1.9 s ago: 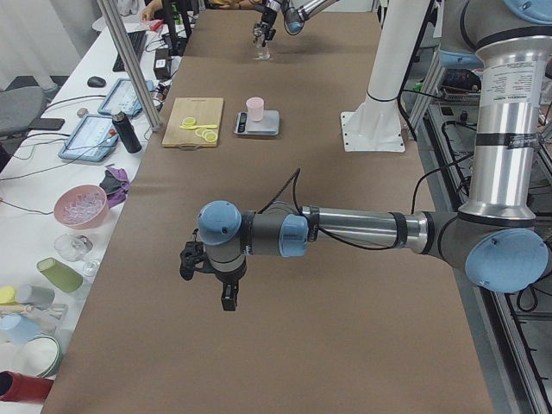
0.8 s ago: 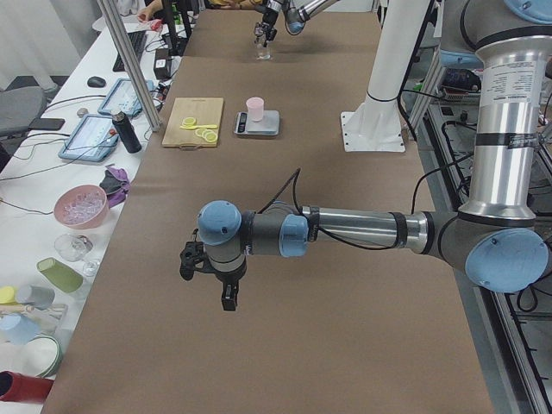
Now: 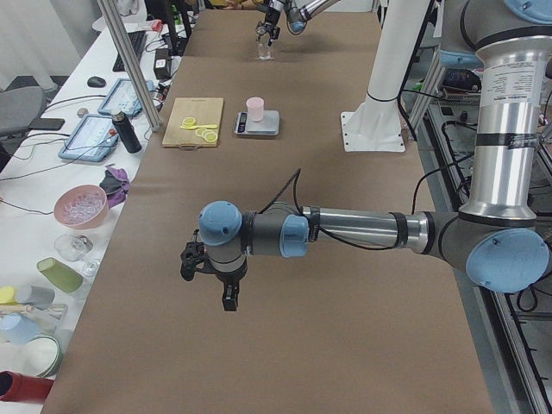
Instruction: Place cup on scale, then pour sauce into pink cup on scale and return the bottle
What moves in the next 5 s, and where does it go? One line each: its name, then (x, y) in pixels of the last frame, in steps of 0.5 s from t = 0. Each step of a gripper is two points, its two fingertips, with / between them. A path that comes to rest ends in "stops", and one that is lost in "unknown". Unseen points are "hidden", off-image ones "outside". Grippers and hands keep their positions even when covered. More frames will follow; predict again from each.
robot's right gripper: (269, 49)/(259, 45) (274, 47)/(263, 43) (279, 44)/(268, 41) (282, 33)/(272, 30) (276, 24)/(269, 21) (268, 17)/(266, 14) (266, 13)/(268, 9) (266, 9)/(270, 3) (264, 4)/outside (268, 3)/outside (272, 3)/outside

